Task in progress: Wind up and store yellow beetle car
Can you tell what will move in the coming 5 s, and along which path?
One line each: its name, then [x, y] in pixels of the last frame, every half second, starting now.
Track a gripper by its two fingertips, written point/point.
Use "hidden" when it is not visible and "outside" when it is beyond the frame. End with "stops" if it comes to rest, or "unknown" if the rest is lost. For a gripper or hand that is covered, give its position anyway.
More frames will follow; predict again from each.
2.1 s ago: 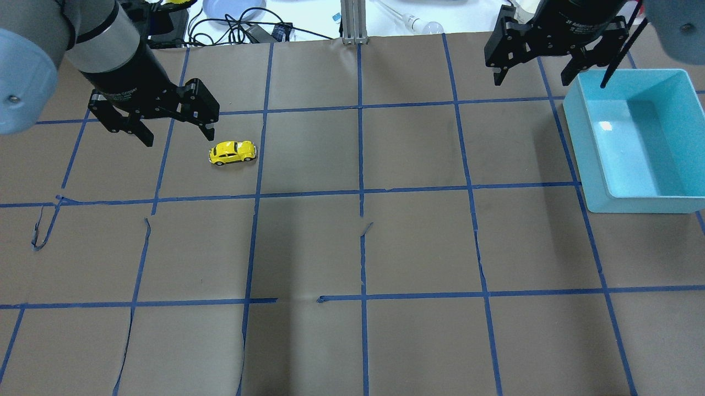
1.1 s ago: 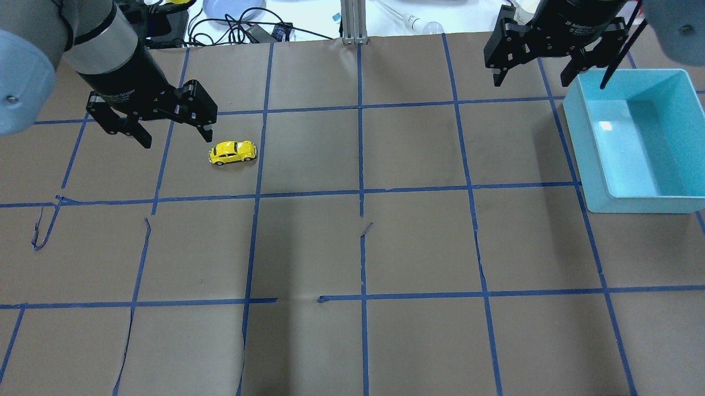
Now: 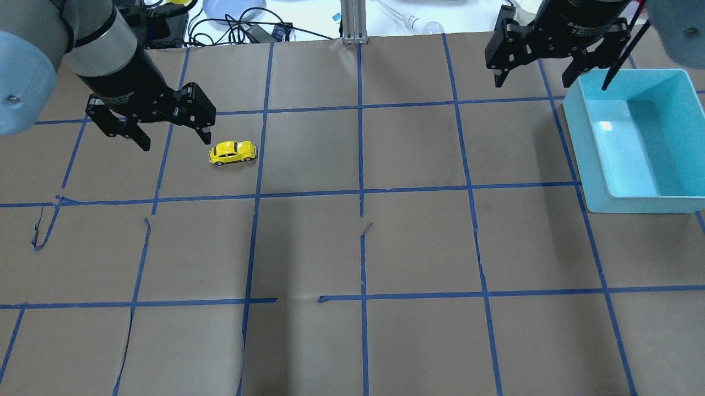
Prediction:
robot's left gripper: [152, 147]/[207, 140] [147, 144]/[202, 136] [148, 145]/[202, 137] [150, 142]/[204, 136] [151, 135]/[202, 119] [149, 138]/[190, 107] [175, 152]/[199, 116] [203, 146]/[217, 111] [220, 152]/[226, 119] [226, 164]/[230, 133] [227, 167]/[230, 138]

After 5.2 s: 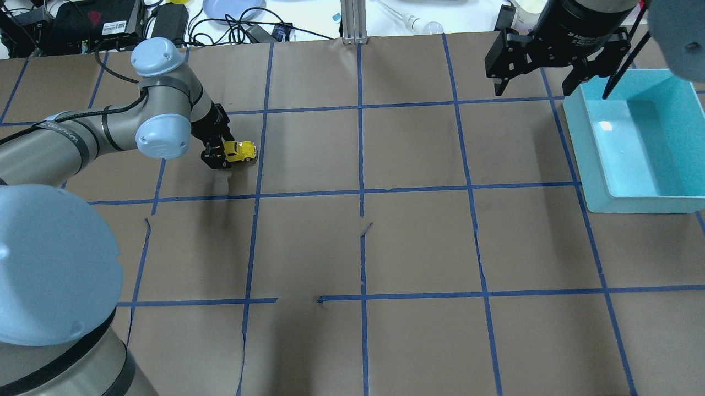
yellow beetle toy car: [232, 153] [235, 152] [255, 141] [278, 141] [272, 144] [266, 146] [259, 148] [248, 149] [234, 151] [223, 152] [212, 153]
robot's left gripper: [228, 167]/[231, 142] [231, 159]/[232, 144] [258, 148]/[258, 133] [291, 154]/[292, 139] [284, 161]/[286, 146] [270, 159]/[272, 145] [256, 154]/[257, 139] [247, 156]/[247, 142] [231, 159]/[233, 144] [217, 161]/[220, 146] [205, 161]/[207, 146]

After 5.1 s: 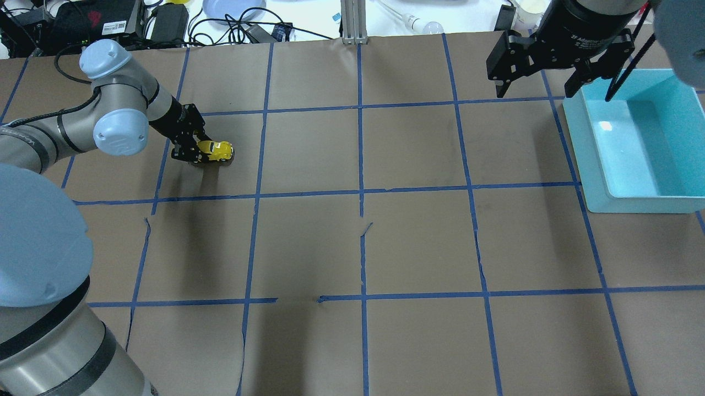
yellow beetle toy car: [210, 153] [220, 151] [275, 149] [365, 146] [423, 143] [435, 143] stops
robot's left gripper: [202, 161]/[205, 147] [199, 157]/[203, 134] [186, 139]/[201, 106] [139, 117]/[176, 89] [98, 97]/[150, 79] [101, 92]/[156, 78] [150, 107]/[202, 102] [155, 130]/[208, 128] [139, 145]/[194, 147] [137, 152]/[192, 154] [138, 152]/[192, 155]
robot's right gripper: [502, 91]/[565, 91] [502, 92]/[565, 92] [501, 93]/[564, 93] [502, 94]/[565, 93] [502, 94]/[565, 94] [503, 109]/[561, 96] [482, 112]/[522, 87] [447, 123]/[457, 90] [439, 140]/[435, 108] [440, 153]/[433, 122] [437, 154]/[432, 125]

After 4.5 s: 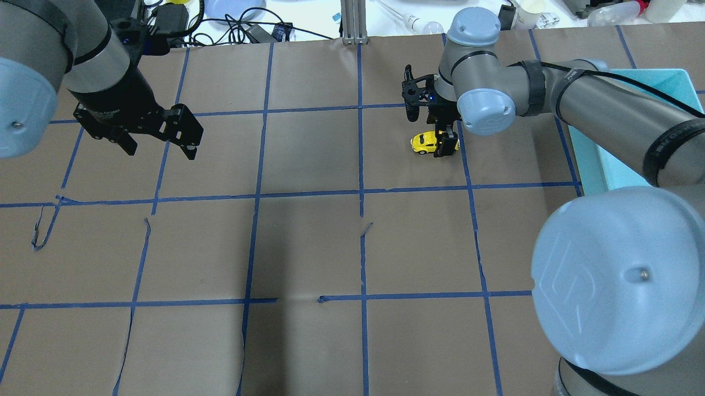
yellow beetle toy car: [435, 143] [436, 143] [436, 142] [468, 126] [547, 99] [623, 100] [644, 118] [630, 137] [624, 145] stops
robot's left gripper: [137, 152]/[192, 154] [138, 152]/[192, 155] [139, 152]/[193, 154] [139, 148]/[193, 151] [143, 144]/[197, 146] [144, 142]/[198, 144] [149, 139]/[202, 140] stops
robot's right gripper: [439, 153]/[433, 123] [437, 154]/[432, 125] [439, 151]/[436, 135] [458, 134]/[457, 116] [547, 105]/[547, 86] [647, 114]/[644, 94] [651, 132]/[648, 114] [635, 144]/[631, 126] [633, 134]/[627, 98] [551, 118]/[558, 82] [469, 112]/[497, 80]

